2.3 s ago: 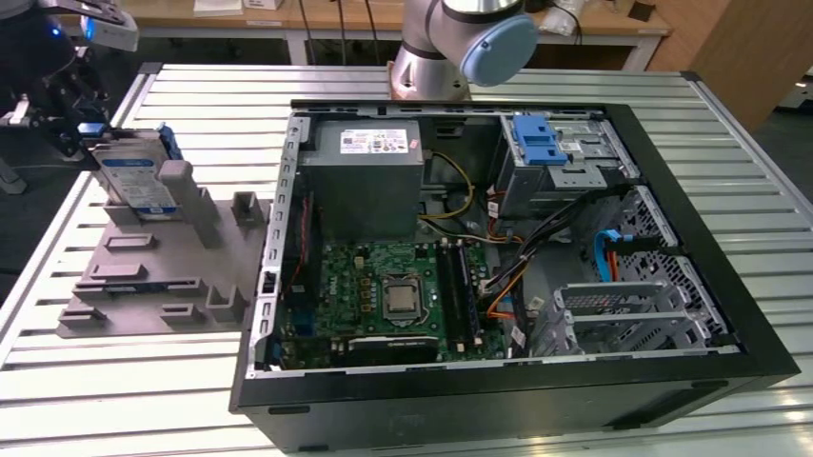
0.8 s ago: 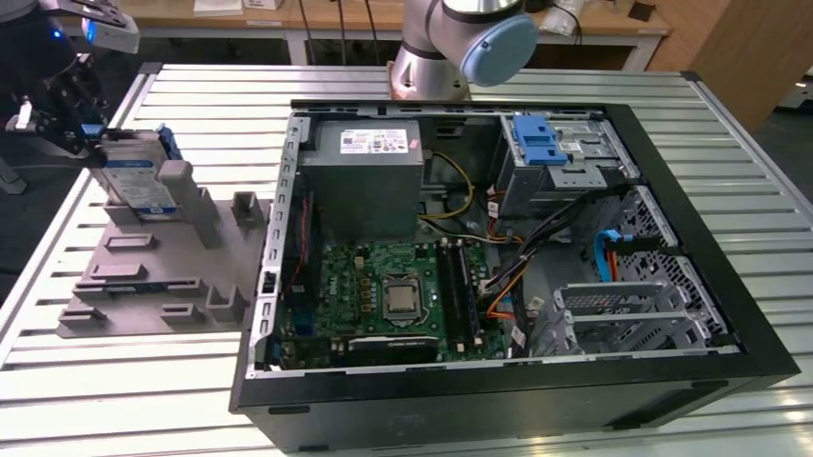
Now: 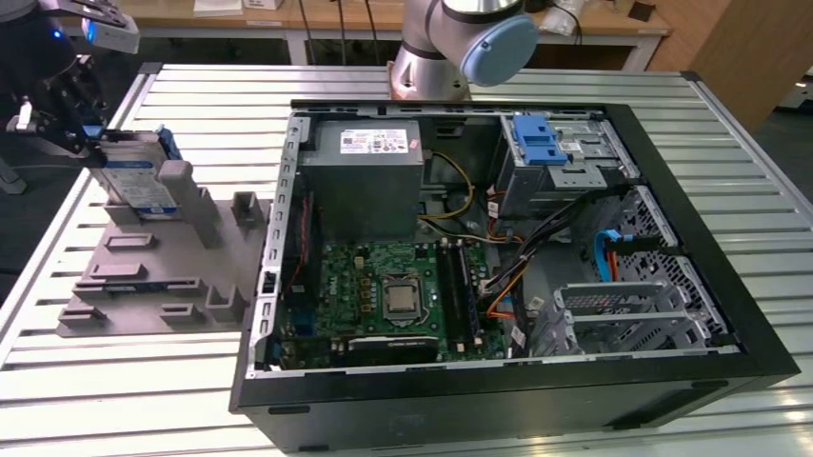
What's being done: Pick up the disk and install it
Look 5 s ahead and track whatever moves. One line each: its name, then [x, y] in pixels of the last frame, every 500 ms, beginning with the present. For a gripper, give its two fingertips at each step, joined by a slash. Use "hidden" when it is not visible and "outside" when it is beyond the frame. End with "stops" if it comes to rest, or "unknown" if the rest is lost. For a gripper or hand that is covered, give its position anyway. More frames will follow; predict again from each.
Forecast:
hard drive in blue caddy: [141, 175] [141, 175] [141, 175] [141, 175] [141, 175] [140, 175] [138, 172] [134, 165] [130, 160] [124, 152] [120, 144]
gripper: [117, 155]/[109, 171] [117, 155]/[109, 171] [117, 155]/[109, 171] [118, 153]/[107, 173] [117, 155]/[109, 171] [116, 155]/[108, 170] [114, 151]/[106, 167] [110, 145]/[101, 161] [105, 137]/[96, 153] [99, 129]/[90, 144] [94, 120]/[84, 135]

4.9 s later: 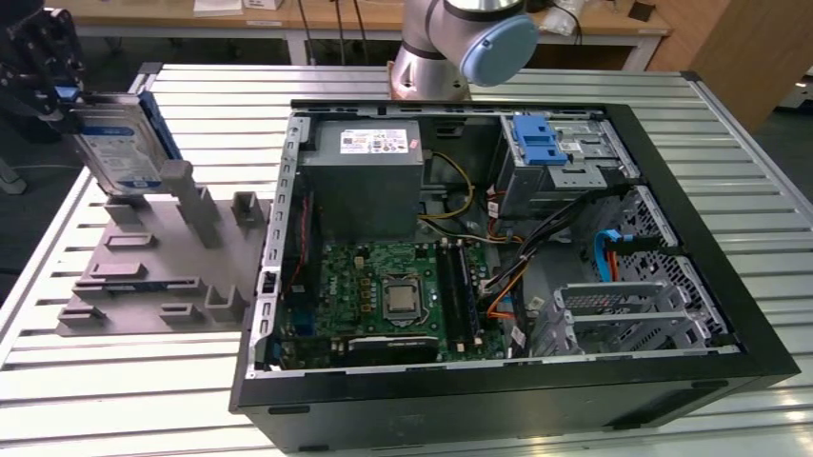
hard drive in blue caddy: [121, 145] [119, 140] [116, 136] [114, 132] [114, 132] [114, 131] [113, 129] [111, 126] [108, 123] stops
gripper: [95, 122]/[85, 137] [89, 113]/[79, 128] [86, 108]/[75, 123] [85, 108]/[75, 123] [85, 108]/[75, 123] [85, 107]/[75, 123] [84, 105]/[74, 121] [82, 102]/[71, 118] [80, 99]/[69, 114] [78, 96]/[67, 111] [76, 93]/[65, 109]

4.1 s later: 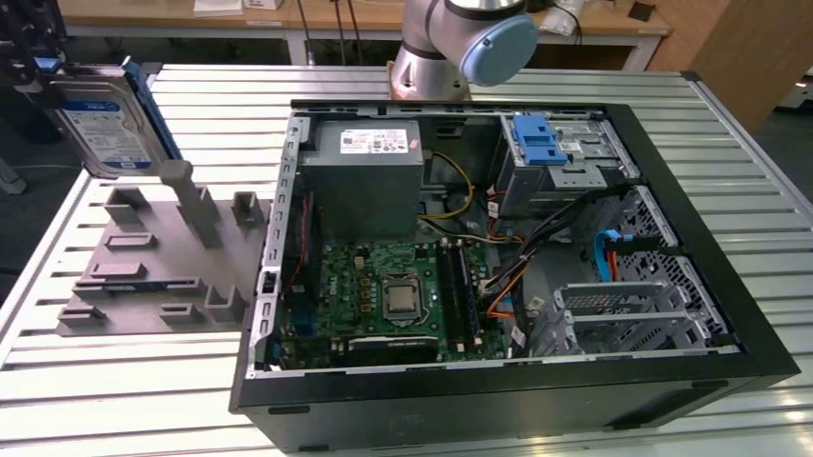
hard drive in blue caddy: [108, 122] [106, 120] [105, 117] [104, 115] [101, 112] [98, 106] [96, 102] [93, 98] [90, 93] [86, 87] [81, 79]
gripper: [79, 98]/[69, 114] [77, 95]/[66, 111] [76, 93]/[65, 108] [74, 90]/[63, 106] [72, 87]/[61, 102] [69, 82]/[57, 97] [65, 76]/[53, 92] [63, 73]/[51, 88] [60, 68]/[47, 83] [54, 59]/[41, 75] [49, 52]/[36, 67]

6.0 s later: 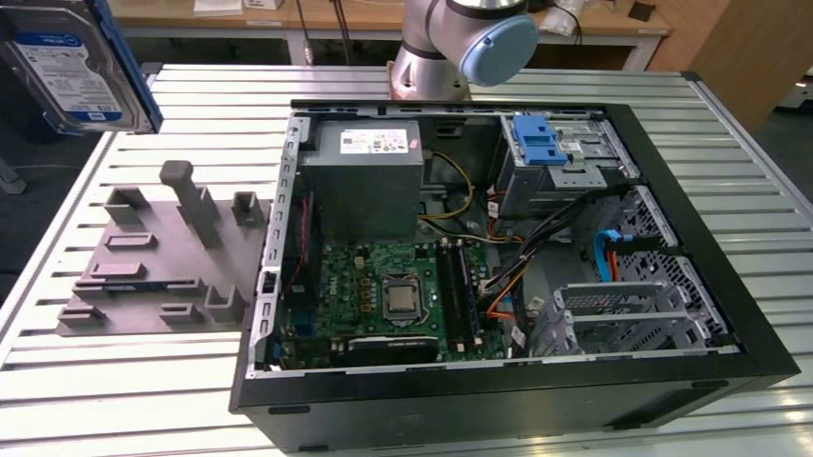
hard drive in blue caddy: [72, 63] [68, 55] [64, 48] [61, 42] [57, 33] [55, 29] [56, 26] [57, 26] stops
gripper: [38, 34]/[24, 49] [31, 24]/[16, 39] [24, 13]/[9, 28] [17, 2]/[1, 17] outside outside outside outside outside outside outside

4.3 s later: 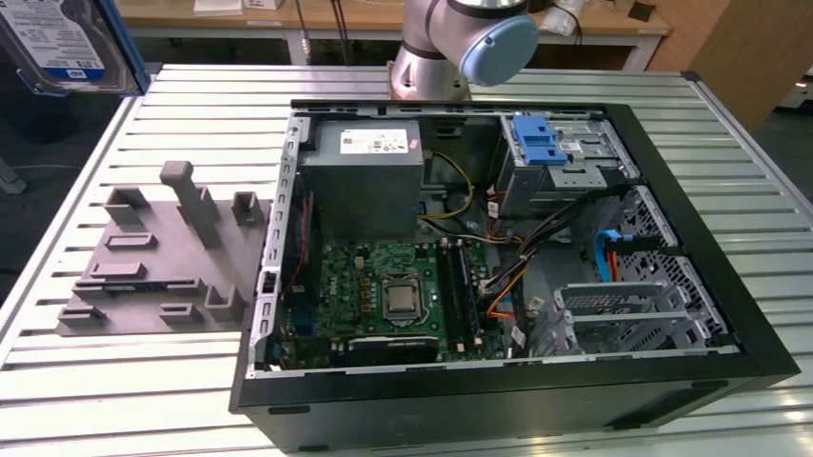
hard drive in blue caddy: [60, 25] [61, 25] [63, 25] [65, 25] [67, 25] [68, 25] [70, 25] [73, 25] [76, 25] [80, 25] [84, 25]

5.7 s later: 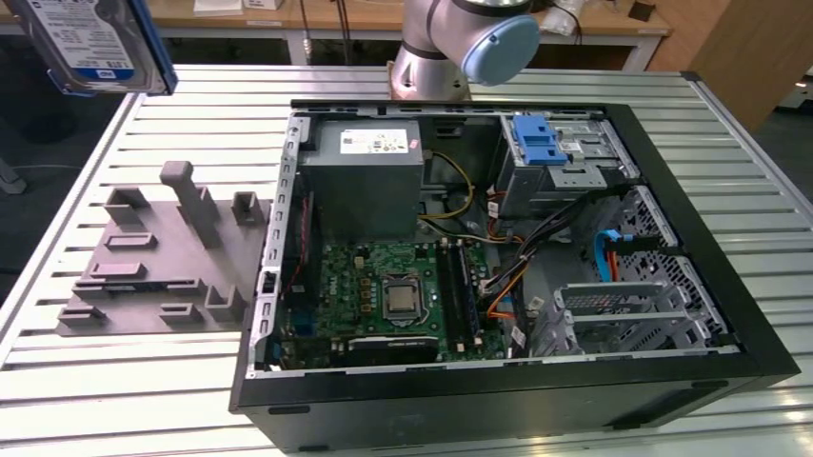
hard drive in blue caddy: [89, 25] [92, 25] [95, 25] [98, 25] [103, 25] [107, 25] [111, 25] [115, 25] [119, 25] [124, 25] [128, 25]

